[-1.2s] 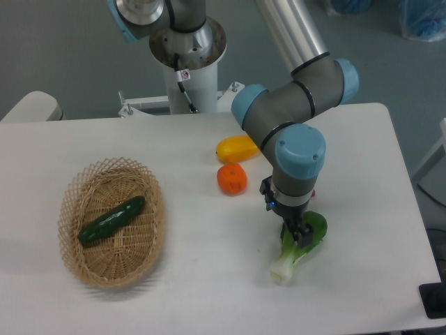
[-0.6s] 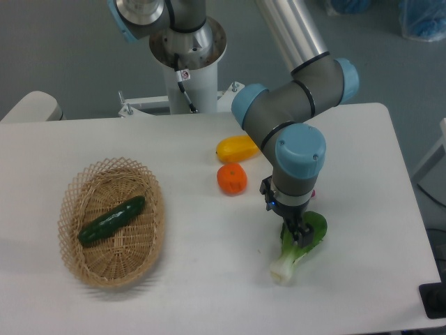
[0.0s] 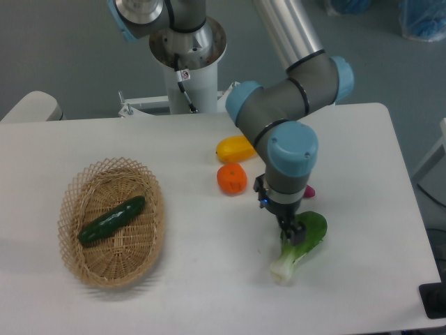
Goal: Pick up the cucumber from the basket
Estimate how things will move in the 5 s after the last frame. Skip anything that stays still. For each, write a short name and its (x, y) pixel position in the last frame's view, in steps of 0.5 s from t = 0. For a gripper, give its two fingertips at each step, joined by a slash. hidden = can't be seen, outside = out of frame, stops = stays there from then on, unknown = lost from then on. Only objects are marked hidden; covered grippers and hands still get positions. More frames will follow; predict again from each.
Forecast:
dark green cucumber: (111, 221) (111, 221) (111, 221) (111, 221) (111, 221) (111, 221) (111, 221) (111, 229) (117, 240) (154, 244) (196, 244)
gripper: (288, 239)/(266, 207) (245, 237)/(224, 206) (180, 232)/(156, 204) (139, 225)/(113, 199) (130, 226)/(104, 203) (126, 231)/(99, 208) (123, 229)/(103, 213) (112, 226)/(107, 224) (121, 241)/(118, 239) (152, 250)/(148, 248) (199, 246)/(195, 243)

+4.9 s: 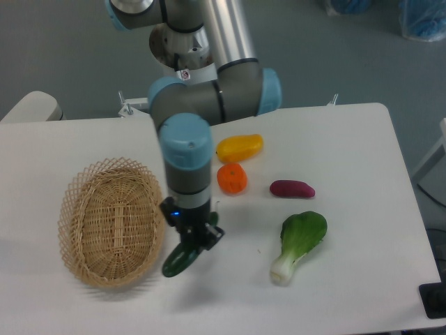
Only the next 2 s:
dark green cucumber: (191, 244) (228, 238) (258, 233) (276, 231) (285, 230)
gripper: (194, 247)/(190, 244) (238, 238)/(234, 235) (260, 236)/(257, 232) (280, 235)/(277, 231) (287, 233)/(284, 229)

